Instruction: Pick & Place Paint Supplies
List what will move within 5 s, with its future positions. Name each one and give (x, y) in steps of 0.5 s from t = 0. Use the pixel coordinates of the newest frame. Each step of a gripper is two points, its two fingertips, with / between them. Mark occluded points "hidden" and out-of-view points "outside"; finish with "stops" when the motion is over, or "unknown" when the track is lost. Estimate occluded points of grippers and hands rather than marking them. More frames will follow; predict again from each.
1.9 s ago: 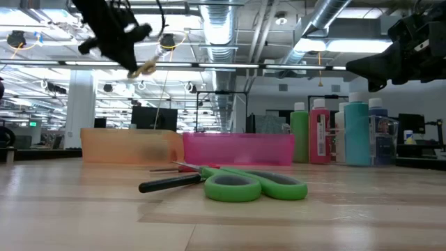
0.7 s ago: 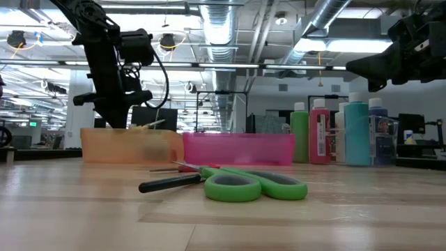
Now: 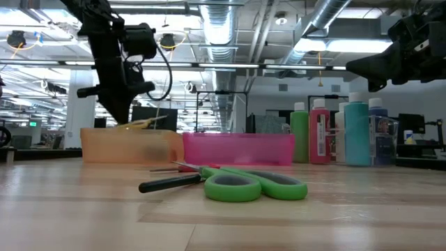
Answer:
yellow scissors: (139, 123) (137, 122) (140, 131) (141, 141) hidden hidden hidden hidden hidden hidden hidden
robot's left gripper: (124, 125)/(124, 125) (124, 122)/(125, 122) (122, 132)/(123, 132) (122, 138)/(125, 138) (126, 128)/(134, 129) (166, 42)/(168, 30) (189, 80)/(190, 71) (217, 109)/(224, 104) (223, 103)/(231, 100) stops

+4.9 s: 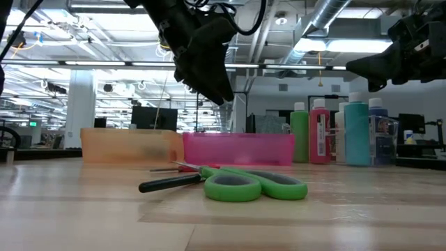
red scissors: (189, 169) (189, 169) (189, 169) (189, 169) (189, 169) (189, 169) (183, 168) (205, 100) hidden (173, 63) (165, 90)
robot's left gripper: (223, 102)/(231, 99) (211, 115)/(221, 114) (192, 142)/(201, 143) (207, 119)/(216, 116) (194, 162)/(201, 167) (195, 167)/(199, 170) (200, 168)/(200, 168) (214, 120)/(214, 120) outside (174, 39)/(174, 38) (155, 102)/(155, 102)

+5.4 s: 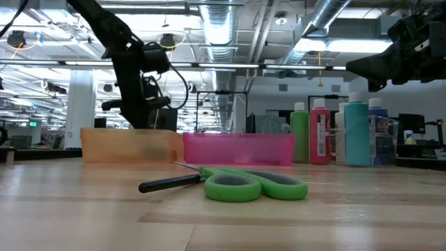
robot's left gripper: (144, 131)/(144, 131) (146, 139)/(146, 139) (146, 141)/(148, 141) (146, 140)/(154, 139) (146, 135)/(161, 134) (174, 78)/(183, 68) (194, 32)/(185, 15) (206, 107)/(185, 106) (204, 143)/(181, 145) (200, 157)/(174, 161) (198, 177)/(174, 184)

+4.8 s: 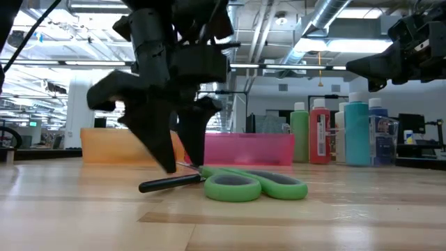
green scissors: (247, 183) (251, 183) (256, 183) (256, 183) (256, 183) (256, 183) (267, 181) (277, 177) (280, 145) (288, 150) (289, 174)
robot's left gripper: (202, 165)/(177, 171) (200, 162)/(188, 166) (207, 155)/(202, 158) (231, 138)/(215, 148) (235, 140)/(217, 147) (230, 163)/(210, 170) (229, 172)/(212, 178) (218, 176)/(214, 178) (217, 170)/(213, 171) (231, 53)/(230, 52) outside

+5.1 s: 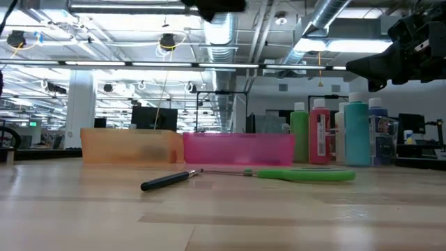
green scissors: (289, 174) (286, 174) (282, 174) (279, 175) (272, 171) (317, 162) (333, 172) (335, 174) (335, 174) (334, 173) (310, 172)
robot's left gripper: (242, 4)/(242, 3) (292, 105)/(293, 105) (326, 158)/(328, 163) (309, 177)/(310, 181) (306, 179)/(306, 180) (317, 93)/(317, 93) (261, 3)/(261, 3) (297, 108)/(297, 108) (330, 146)/(337, 147) (336, 160)/(345, 162) (309, 174)/(315, 178)

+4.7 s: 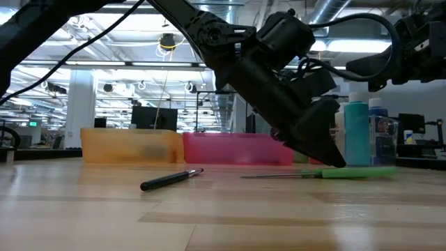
green scissors: (333, 173) (295, 172) (280, 171) (272, 171) (271, 171) (268, 170) (261, 169) (256, 154) (240, 91) (178, 62) (156, 83)
robot's left gripper: (335, 162)/(344, 165) (291, 173)/(297, 177) (250, 159)/(255, 163) (254, 149)/(259, 151) (257, 149)/(265, 150) (244, 169)/(251, 171) (238, 173)/(238, 173) (238, 162)/(239, 162) (230, 91)/(230, 91) (165, 50)/(165, 50) (129, 99)/(130, 99)

